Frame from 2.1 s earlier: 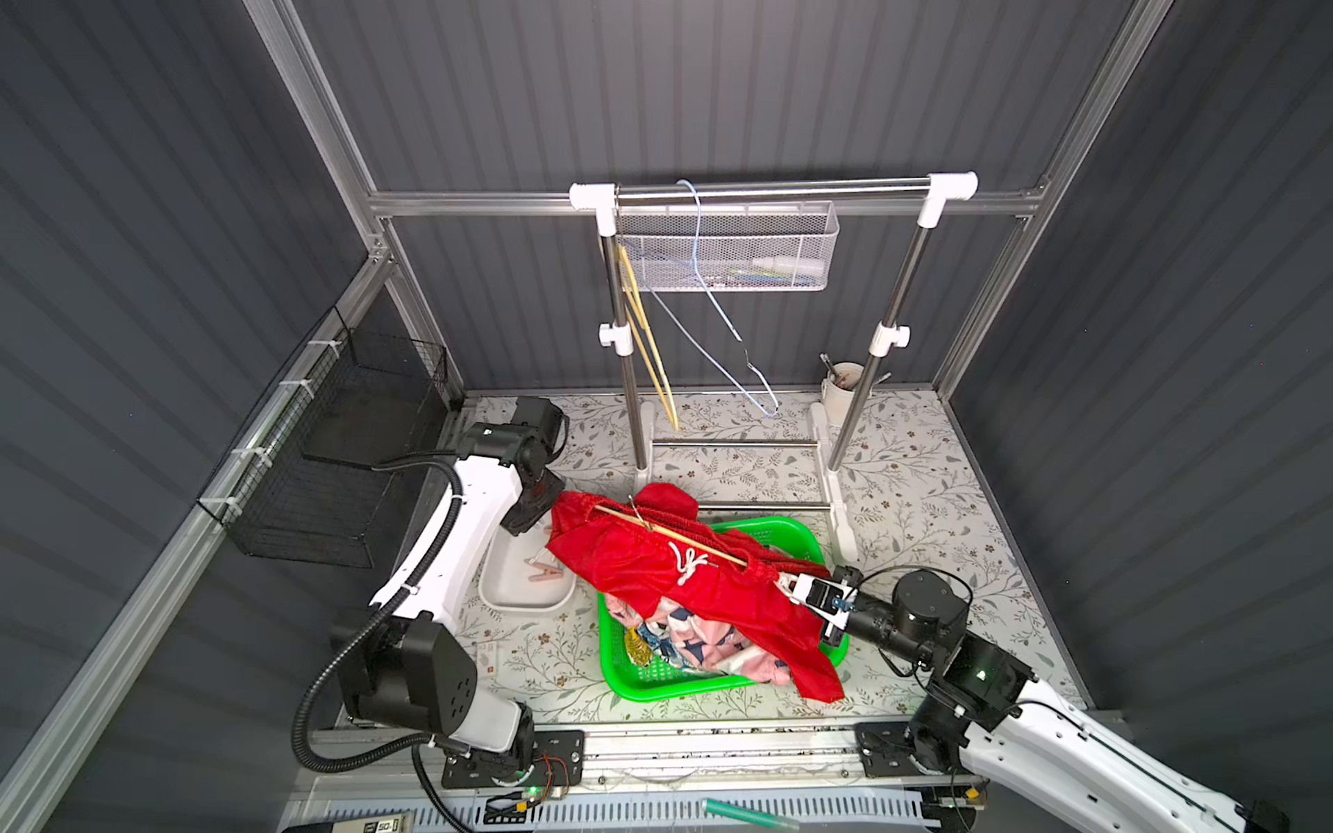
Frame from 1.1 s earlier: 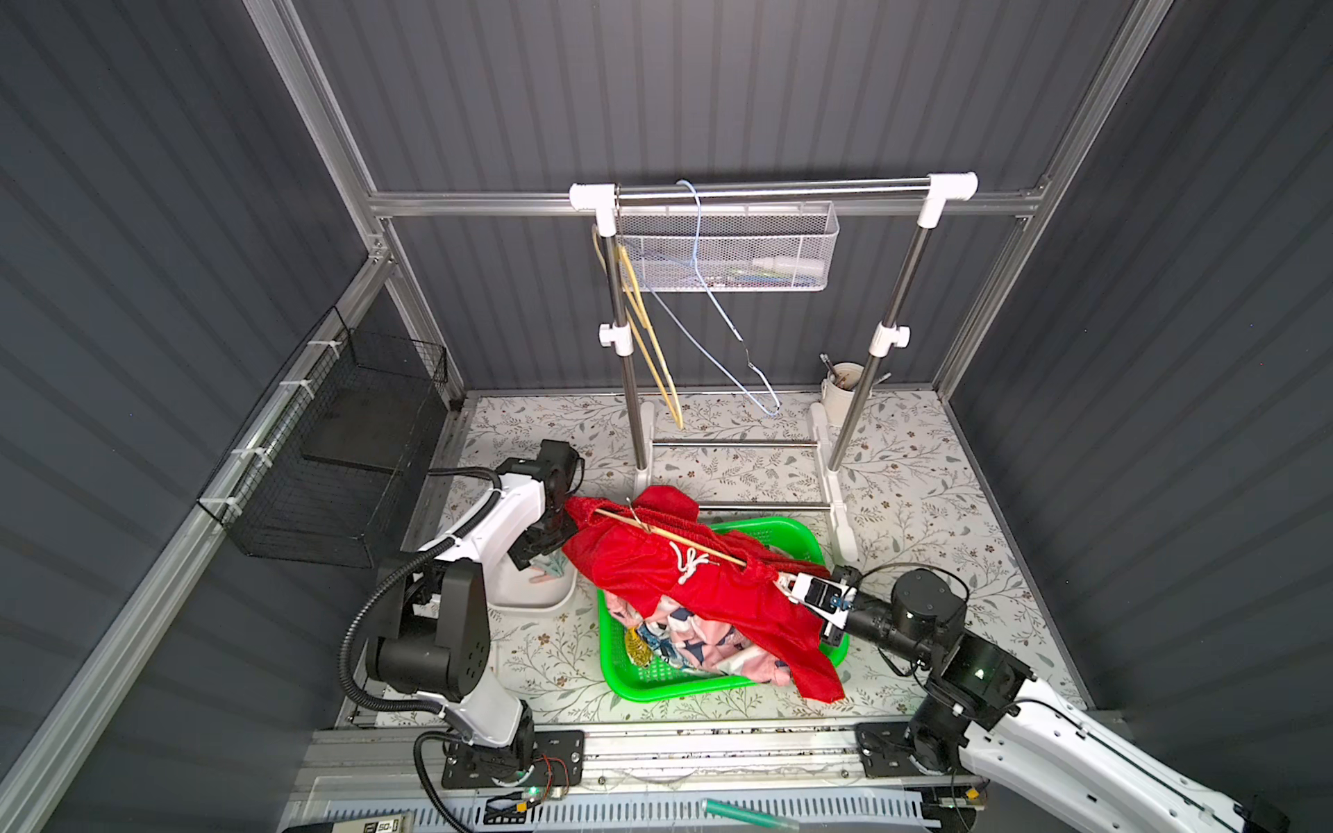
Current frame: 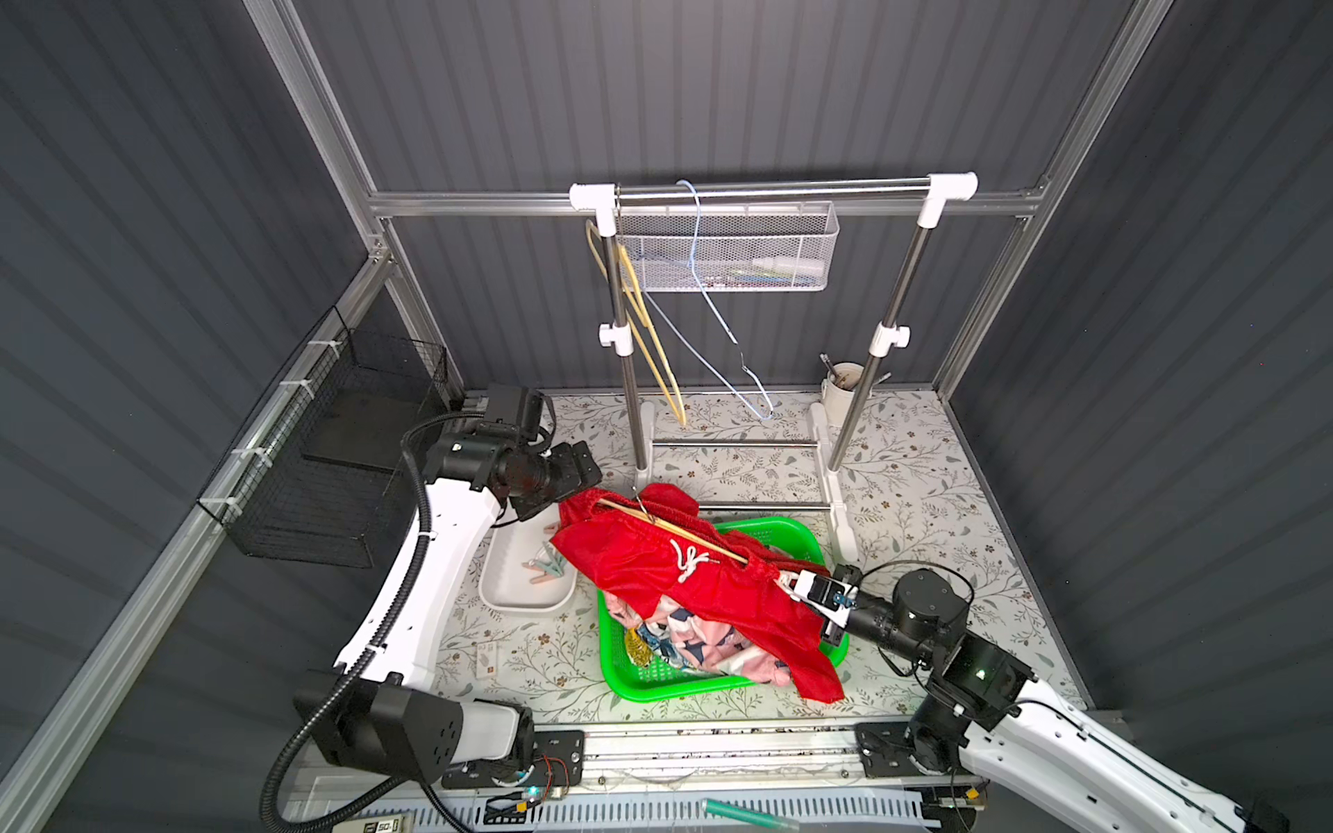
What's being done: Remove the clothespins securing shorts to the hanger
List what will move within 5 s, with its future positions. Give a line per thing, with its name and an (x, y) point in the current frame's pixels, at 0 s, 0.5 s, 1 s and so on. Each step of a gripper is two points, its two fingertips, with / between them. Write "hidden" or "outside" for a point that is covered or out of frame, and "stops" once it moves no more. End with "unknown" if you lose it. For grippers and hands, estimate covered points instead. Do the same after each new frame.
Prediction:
yellow plastic hanger: (673, 531) (673, 531) (674, 533) (673, 531) (673, 532) (673, 533) (654, 581) (646, 616) stops
white clothespin: (787, 585) (787, 585) (791, 580) (790, 574) (790, 571) (792, 569) (798, 556) (725, 539) (646, 514) (587, 493) (546, 485)
robot's left gripper: (553, 498)/(599, 474) (587, 532)/(603, 495) (611, 509)/(612, 506) (610, 513)/(611, 509) (609, 513)/(609, 510) (607, 514)/(608, 510) (569, 542)/(593, 497) (512, 555)/(558, 525) (467, 549)/(518, 526) (473, 604)/(518, 574) (484, 629)/(523, 595)
robot's right gripper: (778, 578)/(779, 576) (778, 578)/(779, 576) (774, 590)/(783, 567) (770, 592)/(779, 563) (777, 577)/(790, 547) (776, 569)/(780, 557) (781, 556)/(785, 543) (707, 553)/(711, 541) (626, 510)/(633, 502) (572, 482)/(580, 476) (535, 483)/(543, 478)

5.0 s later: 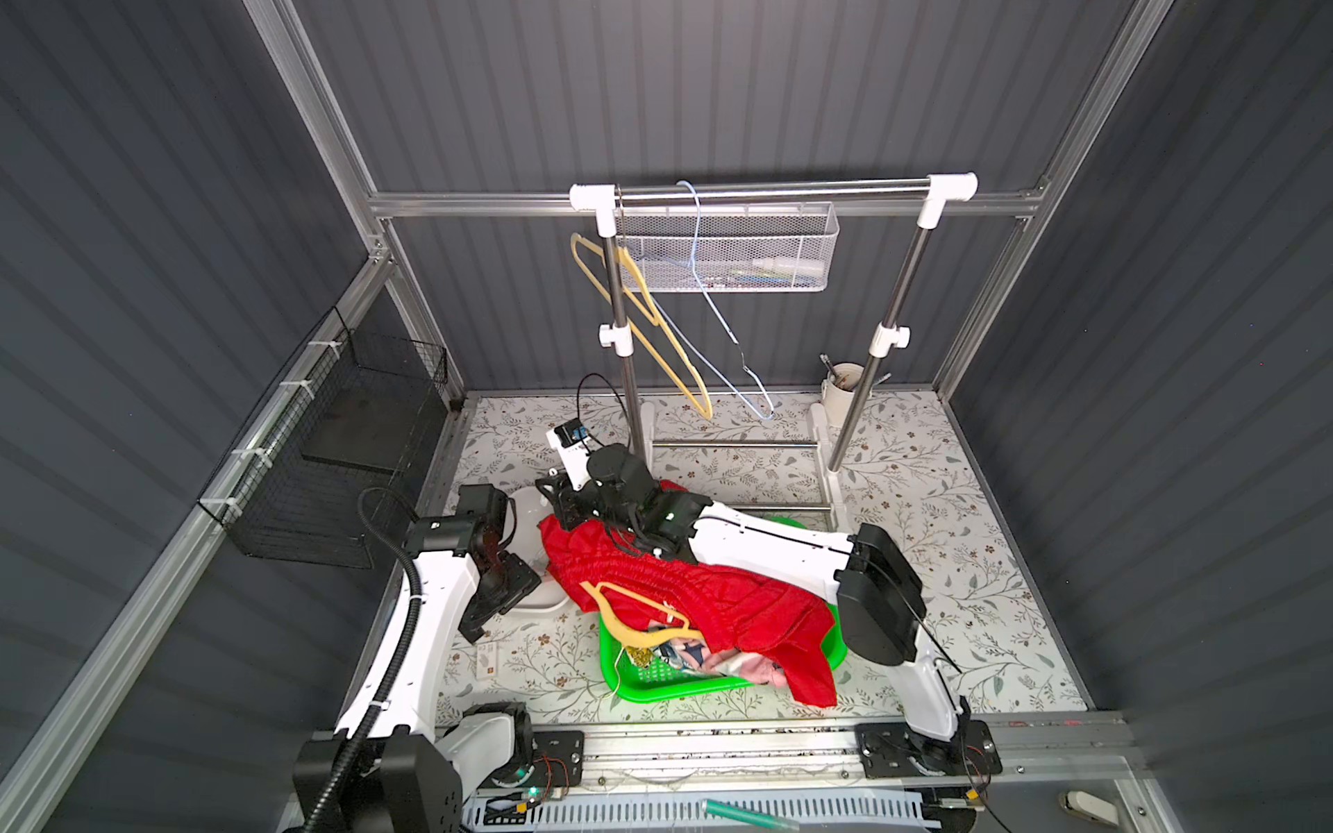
yellow plastic hanger: (646, 616) (646, 616) (646, 616) (646, 616) (646, 615) (646, 613) (645, 607) (642, 594) (649, 560) (663, 529) (679, 516)
robot's left gripper: (484, 629)/(523, 595) (498, 646)/(532, 611) (499, 643)/(534, 607) (505, 634)/(540, 599) (528, 612)/(560, 577) (539, 593)/(568, 559) (541, 586)/(570, 551) (540, 570)/(569, 535) (523, 536)/(554, 502) (522, 511)/(559, 487) (565, 488)/(603, 484)
robot's right gripper: (535, 483)/(543, 478) (517, 493)/(528, 486) (511, 492)/(536, 476) (564, 499)/(589, 475) (653, 622)/(663, 583) (679, 651)/(676, 615) (670, 633)/(666, 610) (669, 605)/(668, 598) (674, 579)/(674, 577) (714, 532)/(715, 530) (720, 530)/(721, 528)

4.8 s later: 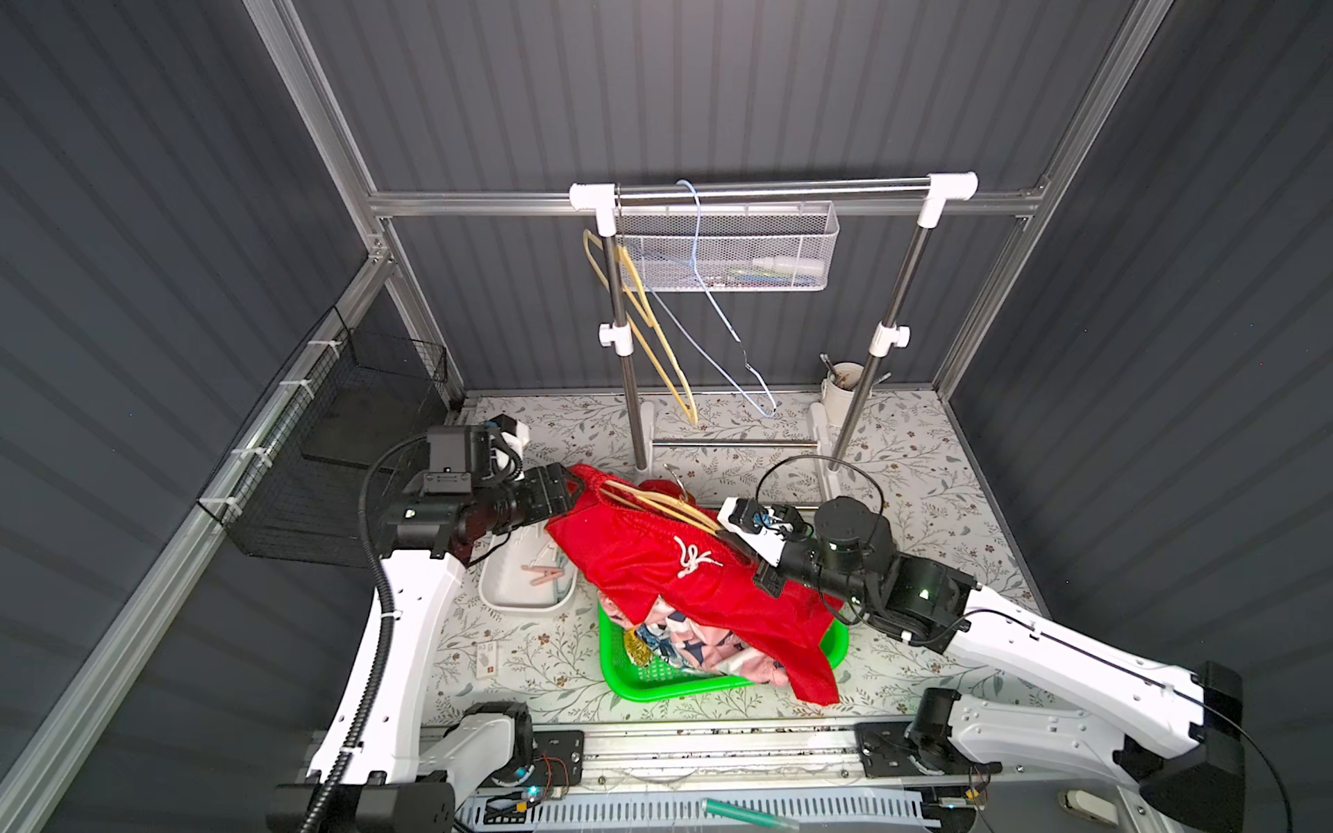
red shorts: (694, 577) (694, 577) (694, 577) (694, 577) (698, 578) (699, 577) (701, 577) (709, 577) (723, 577) stops
yellow plastic hanger: (677, 516) (681, 516) (683, 519) (686, 521) (689, 524) (687, 509) (678, 485) (651, 454) (639, 404) (633, 381) (644, 381)
robot's left gripper: (549, 497)/(587, 485) (564, 476)/(601, 477) (581, 474)/(614, 481) (597, 478)/(598, 478) (585, 473)/(586, 473) (584, 473)/(584, 473) (582, 482)/(582, 482) (616, 501)/(616, 501) (669, 524)/(669, 524) (717, 556)/(718, 556) (740, 579)/(740, 579)
robot's right gripper: (719, 530)/(719, 528) (721, 530)/(722, 528) (720, 532)/(720, 530) (721, 534)/(722, 532) (738, 538)/(739, 536) (759, 540)/(760, 539) (749, 512)/(750, 510) (720, 486)/(721, 484) (713, 438)/(714, 437) (703, 413)/(704, 412) (707, 410)/(708, 408)

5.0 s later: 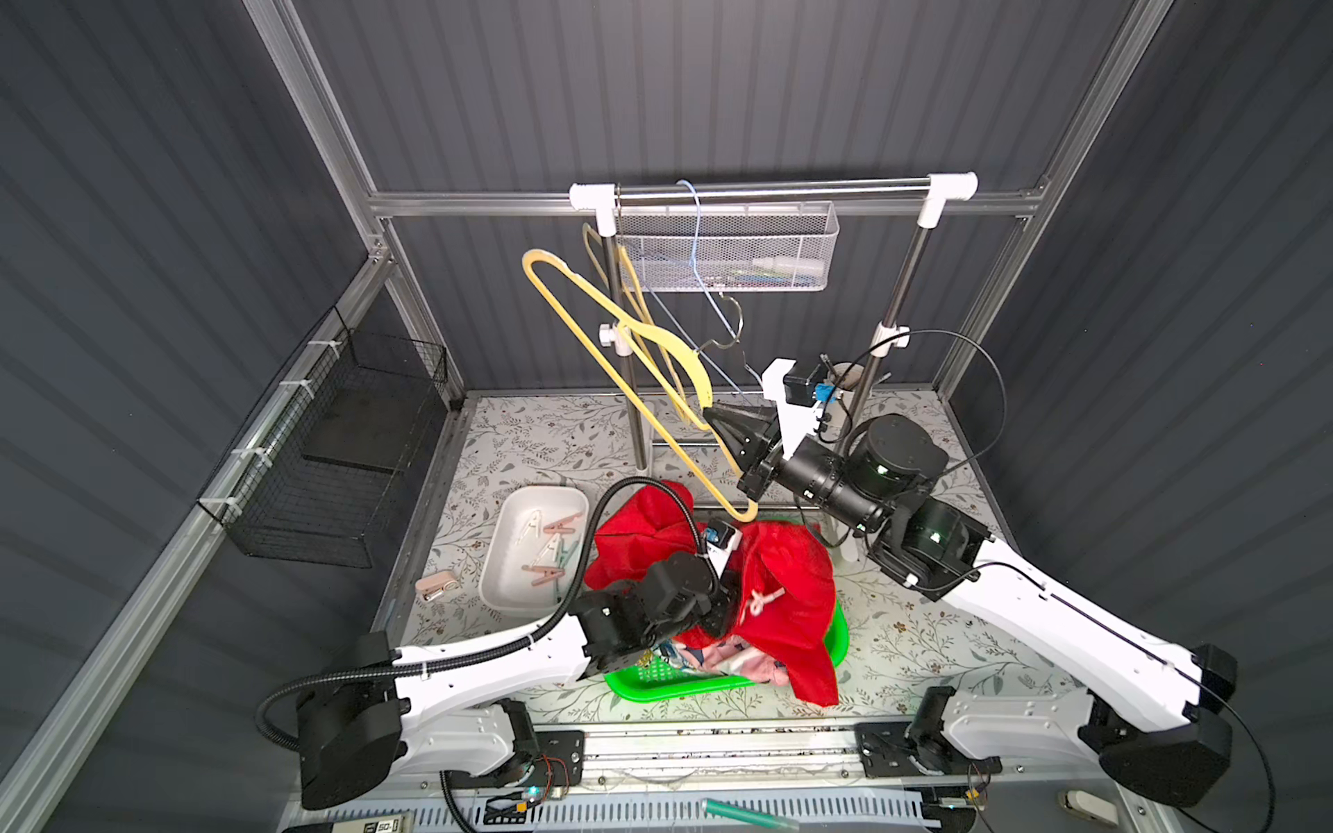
yellow plastic hanger: (644, 381) (679, 377) (704, 446) (719, 506) (719, 522) (719, 538) (717, 547) (711, 543) (706, 537) (702, 533) (696, 531)
robot's left gripper: (740, 579)/(740, 579) (735, 598)/(736, 598) (734, 607)/(734, 607) (685, 595)/(720, 601) (659, 586)/(699, 584) (652, 562)/(680, 544) (626, 489)/(648, 463) (626, 485)/(639, 456) (629, 493)/(636, 464) (632, 472)/(635, 448) (635, 456)/(635, 452)
robot's right gripper: (707, 410)/(708, 408) (753, 422)/(754, 420) (772, 475)/(773, 473) (776, 520)/(777, 519) (765, 549)/(766, 547) (761, 554)/(762, 553) (757, 551)/(757, 550) (747, 549)/(748, 548) (743, 538)/(744, 537) (739, 535)/(740, 534) (731, 535)/(732, 534)

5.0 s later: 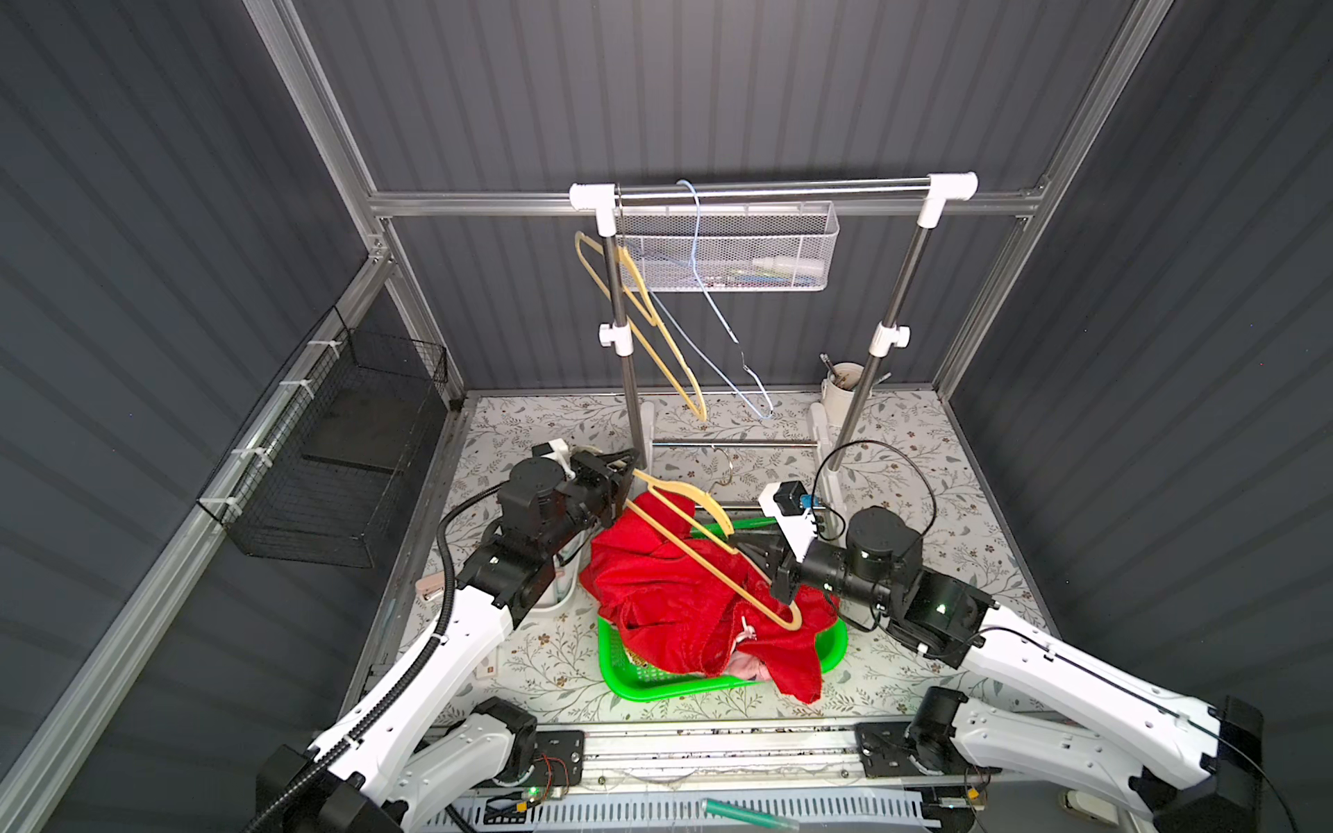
yellow plastic hanger: (696, 531) (694, 533) (689, 523) (691, 519) (693, 515) (696, 514) (698, 510) (710, 519) (750, 506) (769, 491) (788, 477)
robot's left gripper: (635, 456)/(635, 452) (633, 459)/(633, 455) (617, 449)/(617, 444) (610, 442)/(609, 437) (609, 439)/(608, 434) (612, 439)/(610, 434) (609, 455)/(602, 420) (592, 460)/(596, 414) (590, 464)/(597, 419) (591, 468)/(598, 422) (595, 476)/(603, 431)
robot's right gripper: (731, 535)/(732, 534) (730, 551)/(740, 533) (755, 575)/(768, 548) (759, 584)/(771, 560) (763, 570)/(764, 568) (770, 568)/(770, 567) (775, 563)/(776, 562) (795, 575)/(796, 573) (827, 570)/(828, 569) (848, 560)/(849, 559) (861, 553)/(862, 552)

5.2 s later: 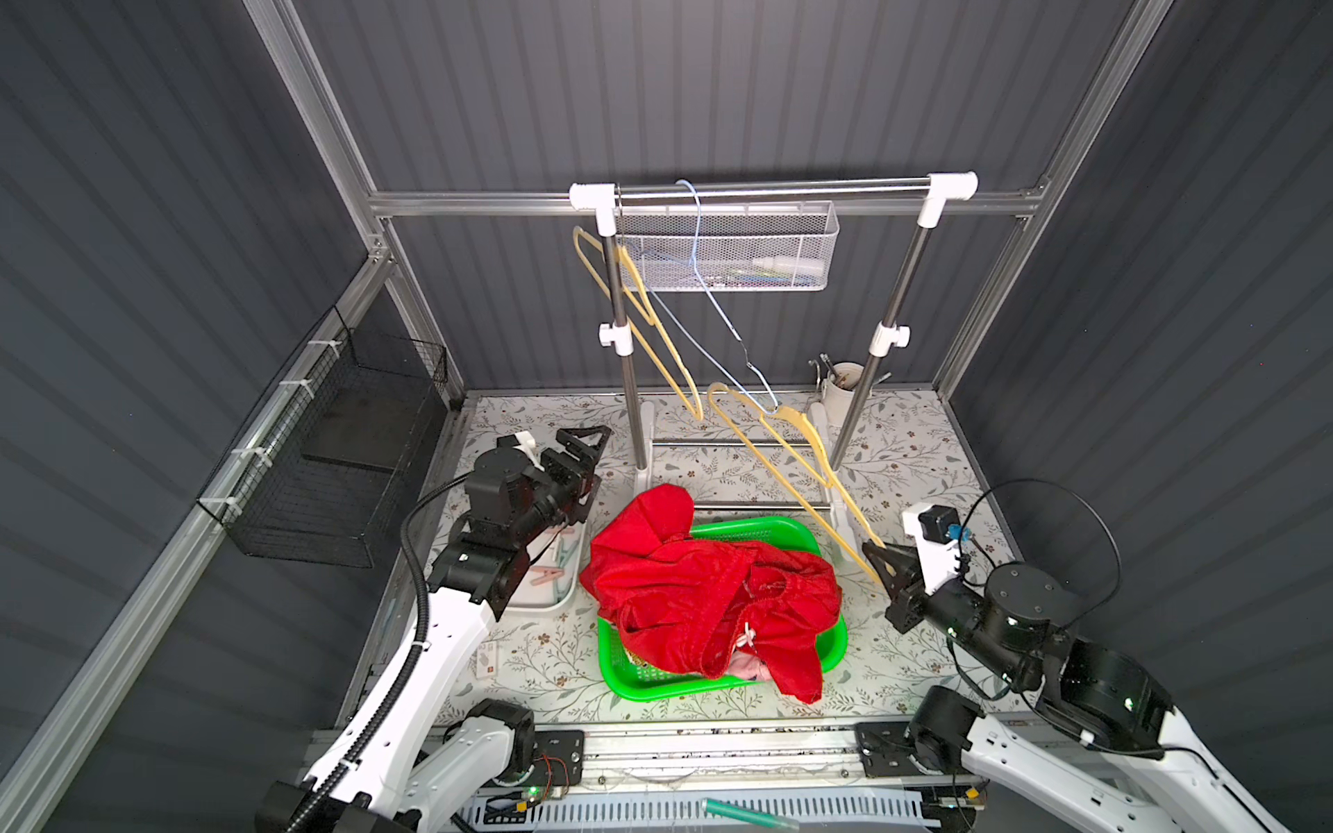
yellow plastic hanger: (796, 471) (801, 422) (790, 369) (793, 326) (783, 308) (775, 311) (774, 311) (774, 305) stops
robot's left gripper: (599, 475)/(608, 431) (596, 483)/(621, 446) (576, 485)/(618, 464) (567, 500)/(616, 488) (562, 507)/(612, 497) (559, 510)/(610, 499) (556, 509)/(607, 499) (535, 511)/(590, 502) (510, 500)/(568, 491) (502, 526)/(556, 518) (499, 524)/(549, 514)
robot's right gripper: (864, 541)/(865, 540) (873, 497)/(875, 496) (863, 435)/(864, 434) (876, 383)/(878, 382) (858, 365)/(859, 364) (846, 369)/(847, 368) (843, 380)/(865, 365) (864, 453)/(919, 428) (873, 492)/(930, 492) (874, 513)/(927, 521) (876, 505)/(928, 514)

